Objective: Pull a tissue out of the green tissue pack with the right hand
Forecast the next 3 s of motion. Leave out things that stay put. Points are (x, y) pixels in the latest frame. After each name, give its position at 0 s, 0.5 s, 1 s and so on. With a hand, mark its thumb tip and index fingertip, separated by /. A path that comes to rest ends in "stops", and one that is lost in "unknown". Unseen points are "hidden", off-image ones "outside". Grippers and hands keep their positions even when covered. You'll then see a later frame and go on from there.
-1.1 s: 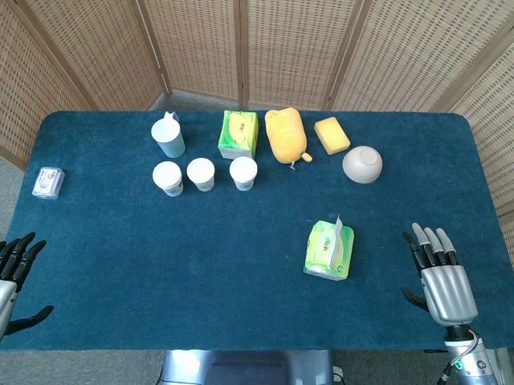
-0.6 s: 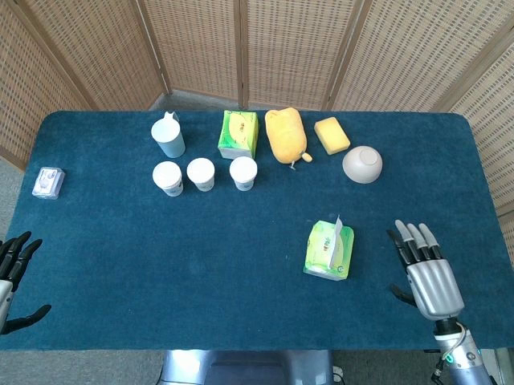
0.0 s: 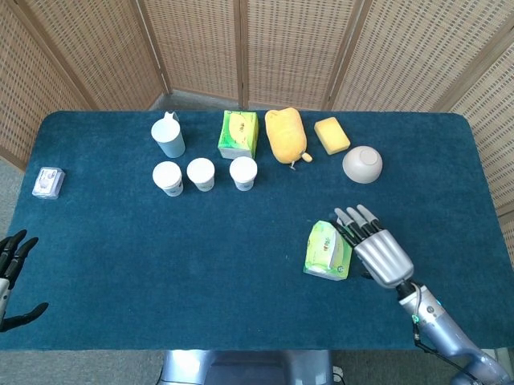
white tissue: (335, 244) (335, 248) (339, 249) (316, 249) (274, 250) (249, 254) (255, 264)
right robot hand: (361, 274)/(332, 221) (335, 265)/(307, 231) (324, 257)/(314, 245) (302, 256)/(295, 248) (267, 255)/(261, 248) (240, 257)/(234, 251) (287, 246)/(261, 207)

